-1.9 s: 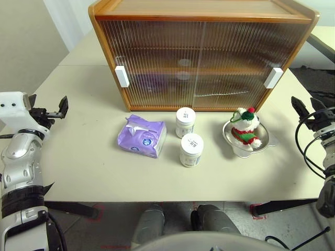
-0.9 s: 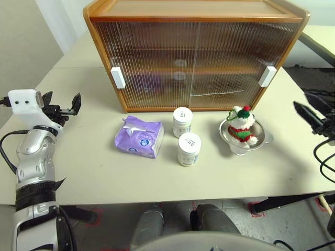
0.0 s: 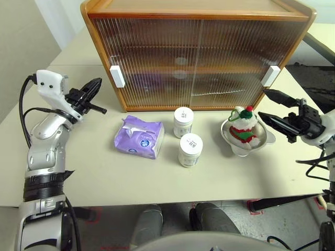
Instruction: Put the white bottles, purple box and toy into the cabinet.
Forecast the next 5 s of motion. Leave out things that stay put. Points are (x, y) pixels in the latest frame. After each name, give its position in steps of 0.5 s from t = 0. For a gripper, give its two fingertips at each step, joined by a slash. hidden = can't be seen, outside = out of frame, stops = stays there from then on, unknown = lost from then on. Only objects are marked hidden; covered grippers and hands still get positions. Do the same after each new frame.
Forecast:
ribbed glass sliding door with white handle: (152, 62) (152, 63) (158, 63) (168, 63) (185, 62) (204, 62) (220, 62) (224, 62) stops
left gripper: (99, 78)/(102, 79) (107, 77)/(109, 79) (116, 77)/(119, 79) (127, 76)/(129, 78) (142, 74)/(144, 76) (161, 72)/(163, 74) (175, 67)/(177, 70) (177, 67)/(180, 70) (133, 81)/(150, 96) (129, 105)/(141, 114) (125, 129)/(131, 133)
right gripper: (258, 112)/(263, 90) (253, 112)/(258, 90) (253, 115)/(258, 93) (253, 118)/(259, 96) (253, 121)/(258, 97) (252, 123)/(256, 99) (249, 125)/(253, 101) (249, 125)/(253, 101) (248, 123)/(251, 99) stops

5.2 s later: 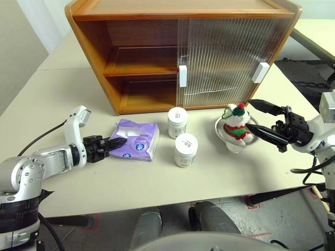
purple tissue pack: (135, 140) (136, 125) (139, 89) (138, 66) (139, 48) (145, 56) (145, 56) (145, 55) (146, 52) (148, 47) (145, 45)
left gripper: (123, 139)/(127, 140) (120, 125)/(123, 126) (121, 94)/(125, 95) (123, 72)/(126, 73) (124, 50)/(128, 51) (119, 52)/(134, 53) (118, 69)/(138, 73) (139, 69)/(145, 71) (144, 62)/(147, 64) (142, 54)/(146, 55) (157, 57)/(161, 60)
right gripper: (245, 124)/(248, 101) (245, 121)/(249, 98) (244, 122)/(244, 98) (242, 125)/(243, 100) (240, 128)/(241, 102) (239, 127)/(241, 102) (238, 126)/(240, 102) (237, 126)/(239, 101) (235, 125)/(237, 101) (233, 125)/(236, 101) (233, 128)/(236, 104)

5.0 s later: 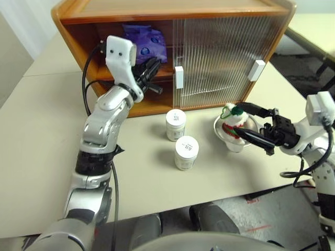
ribbed glass sliding door with white handle: (219, 61) (222, 61) (222, 61) (222, 60) (223, 60) (224, 61) (224, 61) (225, 61) stops
purple tissue pack: (145, 45) (149, 45) (149, 45) (149, 44) (149, 44) (150, 45) (151, 45) stops
white bottle: (175, 125) (178, 124) (178, 123) (177, 123) (178, 123) (178, 123) (174, 118) (160, 105) (146, 93) (149, 90) (152, 88)
left gripper: (157, 57)/(161, 60) (143, 86)/(159, 99) (140, 109)/(154, 122) (150, 117)/(162, 133) (163, 121)/(173, 139) (171, 122)/(181, 138) (170, 118)/(179, 131) (154, 107)/(169, 116) (138, 96)/(158, 101) (142, 94)/(160, 97) (145, 91)/(162, 94)

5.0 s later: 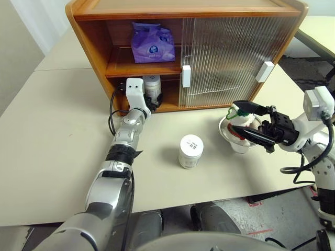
ribbed glass sliding door with white handle: (228, 61) (227, 61) (226, 61) (226, 61) (226, 61) (224, 61) (224, 61) (220, 60) (215, 60) (222, 60) (220, 59)
purple tissue pack: (153, 43) (152, 43) (152, 44) (152, 44) (151, 44) (150, 44) (149, 44) (147, 45) (141, 46) (149, 44) (147, 43)
white bottle: (152, 88) (153, 87) (153, 87) (153, 87) (153, 87) (157, 87) (165, 86) (169, 85) (166, 86) (172, 85) (170, 85)
white bottle: (191, 152) (190, 152) (190, 151) (190, 151) (190, 151) (189, 151) (189, 150) (187, 150) (184, 151) (188, 149) (189, 149)
left gripper: (145, 91)/(162, 94) (140, 92)/(164, 95) (131, 96)/(152, 98) (136, 91)/(144, 92) (137, 86)/(140, 86) (146, 86)/(149, 86) (154, 86)/(157, 86) (156, 86)/(161, 87) (139, 96)/(153, 102) (152, 121)/(161, 142) (181, 134)/(183, 160)

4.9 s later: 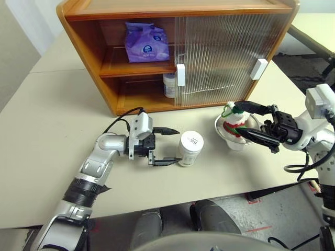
white bottle: (190, 149) (186, 150) (174, 134) (159, 108) (141, 91) (147, 87) (141, 87) stops
left gripper: (180, 132)/(182, 159) (185, 140)/(187, 166) (174, 129)/(181, 149) (155, 108)/(169, 119) (133, 95)/(151, 99) (139, 92)/(157, 94) (133, 91)/(152, 93) (134, 94)/(155, 97) (155, 102)/(171, 106) (201, 85)/(204, 87) (195, 76)/(198, 78)

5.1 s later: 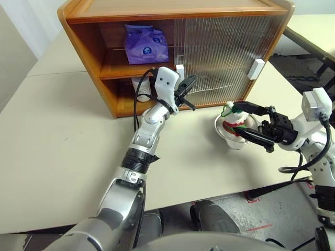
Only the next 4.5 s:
ribbed glass sliding door with white handle: (219, 60) (208, 59) (194, 60) (165, 63) (148, 65) (130, 67) (137, 65) (144, 63) (142, 63) (140, 63)
purple tissue pack: (147, 45) (138, 47) (131, 48) (130, 48) (132, 48) (138, 46) (147, 44) (154, 43) (153, 43) (152, 42)
white bottle: (170, 85) (163, 86) (158, 87) (157, 87) (159, 86) (165, 86) (172, 85) (177, 85) stops
white bottle: (142, 88) (135, 89) (130, 90) (130, 90) (131, 90) (136, 88) (143, 87) (148, 86) (147, 86) (145, 86)
left gripper: (193, 75)/(196, 76) (181, 74)/(183, 75) (167, 72)/(170, 73) (143, 72)/(146, 73) (127, 74)/(130, 75) (110, 77)/(113, 79) (127, 87)/(137, 94) (142, 99)/(158, 114) (132, 109)/(146, 130) (130, 108)/(144, 131)
right gripper: (233, 128)/(233, 103) (233, 129)/(234, 104) (233, 128)/(234, 104) (233, 127)/(234, 102) (233, 124)/(233, 99) (231, 124)/(230, 98) (233, 115)/(234, 98) (243, 100)/(244, 93) (261, 79)/(263, 77) (267, 70)/(268, 68)

